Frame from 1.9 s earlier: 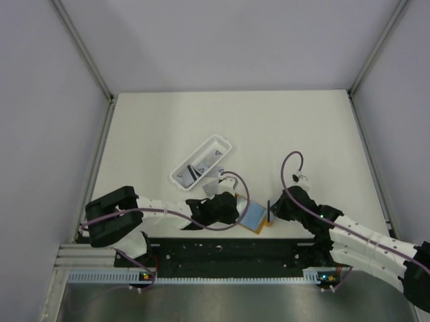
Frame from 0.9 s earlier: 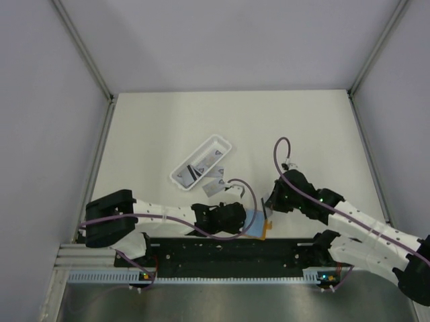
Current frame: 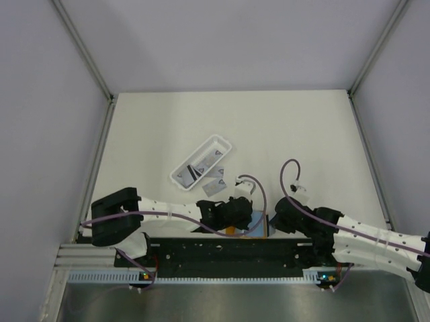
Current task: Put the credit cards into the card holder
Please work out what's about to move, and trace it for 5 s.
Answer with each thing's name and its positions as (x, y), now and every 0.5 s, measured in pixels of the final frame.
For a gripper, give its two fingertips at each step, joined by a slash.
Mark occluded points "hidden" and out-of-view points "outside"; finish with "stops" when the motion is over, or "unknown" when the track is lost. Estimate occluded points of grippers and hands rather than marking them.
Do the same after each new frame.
orange card holder with blue sleeves: (247, 223) (243, 222) (239, 205) stops
grey credit card with black stripe: (271, 225) (267, 219) (267, 204) (265, 192) (264, 198) (264, 201) stops
robot's left gripper: (250, 219)/(250, 219) (240, 222)/(240, 222) (232, 200)/(232, 200) (229, 197)/(229, 197) (232, 193)/(232, 193) (233, 194)/(233, 194) (236, 194)/(236, 194) (245, 197)/(245, 197) (252, 204)/(252, 204) (245, 203)/(245, 203) (237, 205)/(237, 205)
robot's right gripper: (271, 223)/(271, 223) (266, 217)/(266, 217) (267, 201)/(267, 201) (264, 189)/(264, 189) (262, 195)/(262, 195) stops

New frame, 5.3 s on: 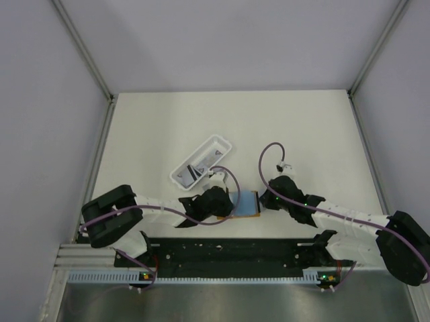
grey credit card with black stripe: (261, 202) (264, 200) (257, 198) (254, 201) (255, 201) (255, 202) (255, 201) (256, 200) (255, 201) (251, 203) (246, 203)
robot's right gripper: (261, 199)/(261, 199) (268, 195)/(268, 195) (253, 199)/(253, 199) (251, 200)/(251, 200) (252, 199)/(252, 199) (252, 201)/(252, 201) (252, 196)/(252, 196) (254, 197)/(254, 197) (253, 199)/(253, 199) (248, 200)/(248, 200) (244, 201)/(244, 201)

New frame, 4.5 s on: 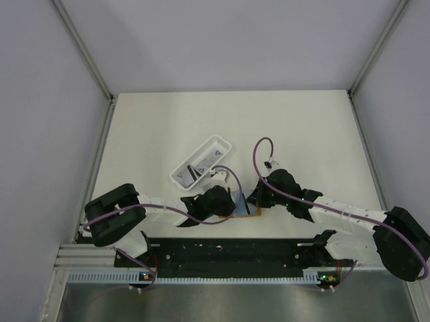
grey credit card with black stripe: (251, 203) (245, 203) (239, 205) (234, 207) (235, 206) (237, 204) (238, 204) (237, 205) (236, 207) stops
robot's left gripper: (234, 206)/(234, 206) (232, 203)/(232, 203) (221, 195)/(221, 195) (217, 200)/(217, 200) (217, 210)/(217, 210) stops
robot's right gripper: (248, 200)/(248, 200) (244, 201)/(244, 201) (237, 204)/(237, 204) (231, 206)/(231, 206) (232, 204)/(232, 204) (235, 202)/(235, 202) (236, 201)/(236, 201) (234, 201)/(234, 201) (232, 205)/(232, 205) stops

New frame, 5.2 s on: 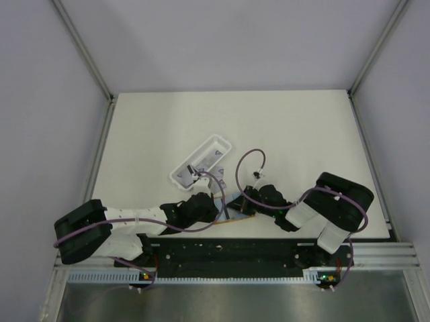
grey credit card with black stripe: (230, 208) (230, 209) (231, 209) (230, 209) (226, 209) (225, 209) (224, 210) (223, 210) (222, 211) (226, 210) (228, 210)
robot's left gripper: (217, 210)/(217, 210) (218, 211)/(218, 211) (218, 211)/(218, 211) (217, 212)/(217, 212) (214, 210)/(214, 210) (206, 213)/(207, 213) (208, 212)/(208, 212) (208, 212)/(208, 212) (211, 213)/(211, 213) (213, 210)/(213, 210) (195, 206)/(195, 206)
robot's right gripper: (227, 205)/(227, 205) (224, 208)/(228, 209) (232, 206)/(237, 206) (233, 206)/(236, 206) (230, 207)/(232, 207) (229, 207)/(231, 207) (228, 207)/(230, 207) (224, 209)/(226, 209) (231, 199)/(237, 198) (233, 185)/(239, 185) (218, 182)/(225, 181)

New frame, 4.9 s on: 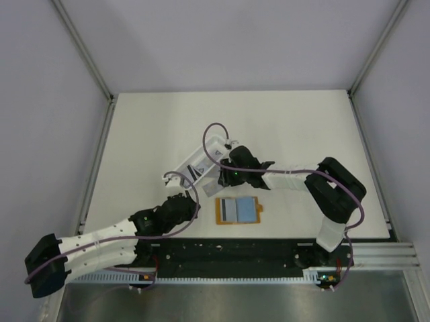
grey credit card with diamond logo: (214, 187) (212, 189) (206, 194) (199, 201) (196, 204) (194, 205) (194, 205) (195, 205) (198, 210) (202, 218) (205, 226)
robot's left gripper: (198, 205)/(199, 205) (189, 202)/(189, 202) (188, 200)/(188, 200) (186, 203)/(186, 203) (185, 204)/(185, 204) (187, 200)/(187, 200) (196, 206)/(196, 206) (186, 198)/(186, 198) (191, 199)/(191, 199) (200, 212)/(200, 212) (201, 216)/(201, 216)
robot's right gripper: (220, 182)/(226, 181) (215, 182)/(221, 180) (208, 187)/(213, 185) (201, 197)/(205, 194) (201, 201)/(204, 198) (203, 204)/(206, 201) (205, 207)/(208, 204) (205, 208)/(209, 205) (206, 208)/(209, 205) (207, 209)/(210, 206) (210, 217)/(213, 214)

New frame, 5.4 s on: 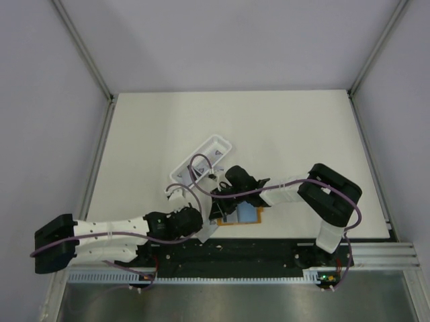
grey credit card with diamond logo: (206, 231) (208, 232) (209, 233) (209, 233) (210, 233) (211, 227) (212, 220) (218, 215) (222, 215) (224, 217) (226, 217)
robot's left gripper: (200, 222)/(200, 222) (199, 226)/(199, 226) (199, 231)/(199, 231) (197, 232)/(197, 232) (197, 232)/(197, 232) (198, 232)/(198, 232) (191, 226)/(193, 225) (202, 205)/(214, 207) (220, 207)/(220, 207) (223, 208)/(223, 208) (224, 209)/(224, 209)
robot's right gripper: (210, 218)/(213, 216) (209, 216)/(212, 214) (206, 201)/(210, 199) (221, 236)/(227, 236) (214, 239)/(221, 240) (210, 239)/(212, 240) (216, 228)/(216, 228) (227, 215)/(227, 215) (230, 222)/(230, 222) (229, 220)/(230, 218) (228, 217)/(229, 215)

